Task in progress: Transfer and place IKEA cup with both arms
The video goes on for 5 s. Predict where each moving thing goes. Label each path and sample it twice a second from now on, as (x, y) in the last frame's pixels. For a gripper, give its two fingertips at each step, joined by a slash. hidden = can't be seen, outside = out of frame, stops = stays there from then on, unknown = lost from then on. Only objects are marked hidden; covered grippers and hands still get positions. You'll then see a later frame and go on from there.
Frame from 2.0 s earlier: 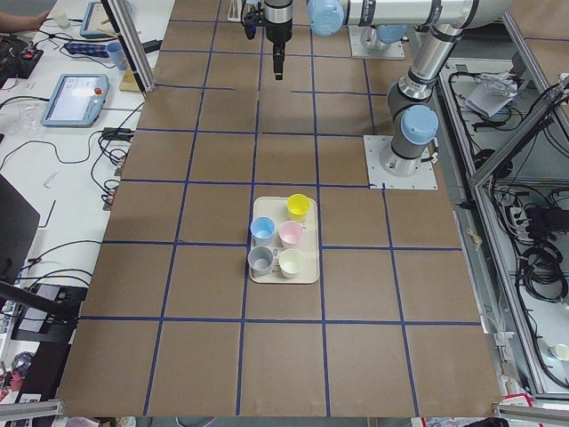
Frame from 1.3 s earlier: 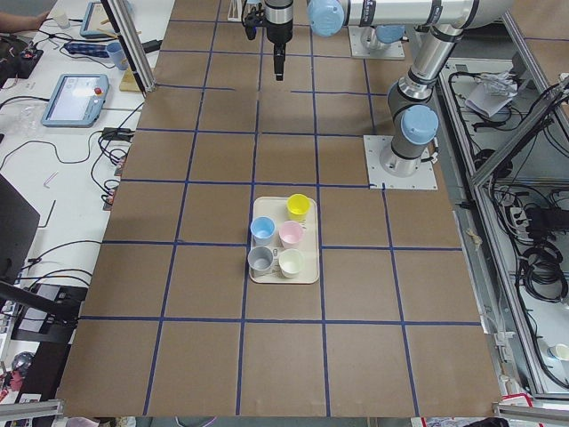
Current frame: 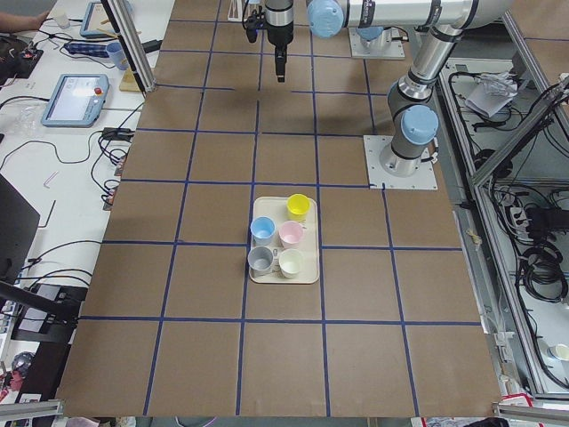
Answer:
robot's left gripper: (281, 82)/(282, 64) (281, 82)/(282, 64) (281, 81)/(281, 63) (279, 78)/(280, 59) (279, 77)/(280, 58) (278, 76)/(278, 56) (275, 76)/(275, 55) (274, 52)/(272, 26) (269, 33)/(262, 4) (268, 20)/outside (269, 3)/outside

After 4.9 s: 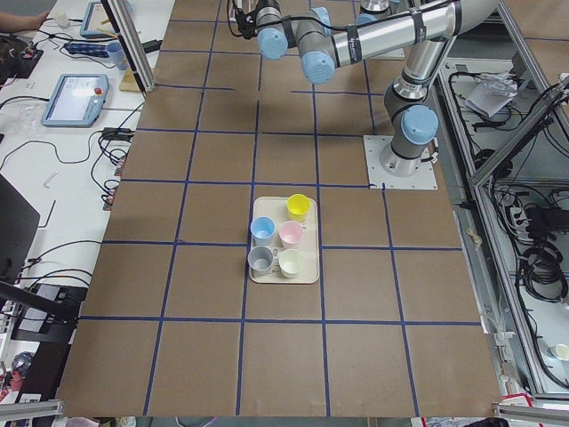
robot's left gripper: (268, 6)/outside outside outside outside outside outside outside outside outside outside outside

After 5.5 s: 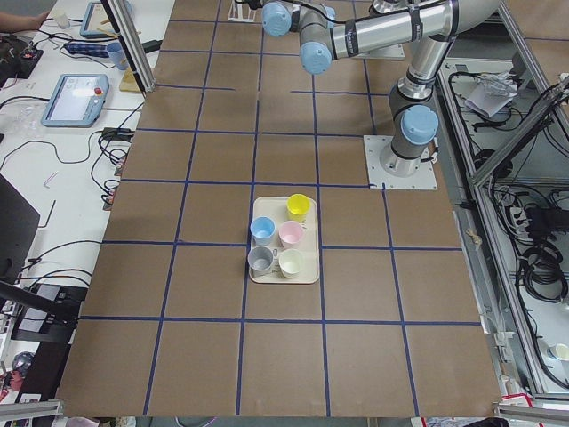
light blue cup: hidden hidden hidden hidden (264, 126) (263, 156) (262, 180) (262, 193) (261, 206) stops
robot's left gripper: outside outside (245, 31)/(244, 30) (257, 78)/(257, 77) (268, 126)/(268, 125) (270, 157)/(270, 157) (264, 176)/(265, 175) (266, 195)/(266, 195) (267, 202)/(268, 201) (268, 205)/(271, 197) (264, 196)/(271, 174)

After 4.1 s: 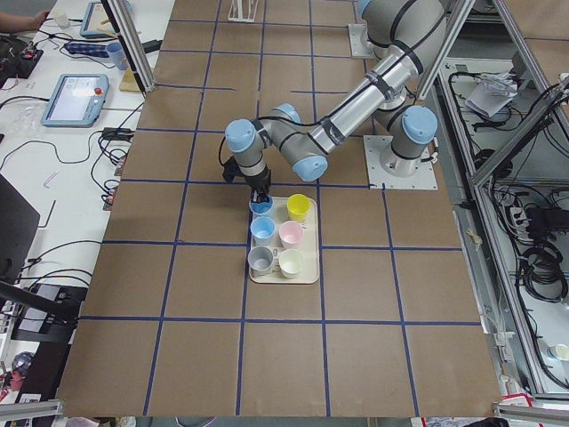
robot's left gripper: (267, 202)/(268, 201) (269, 205)/(272, 195) (263, 193)/(270, 170) (253, 141)/(259, 120) (264, 88)/(269, 70) (277, 77)/(282, 60) stops

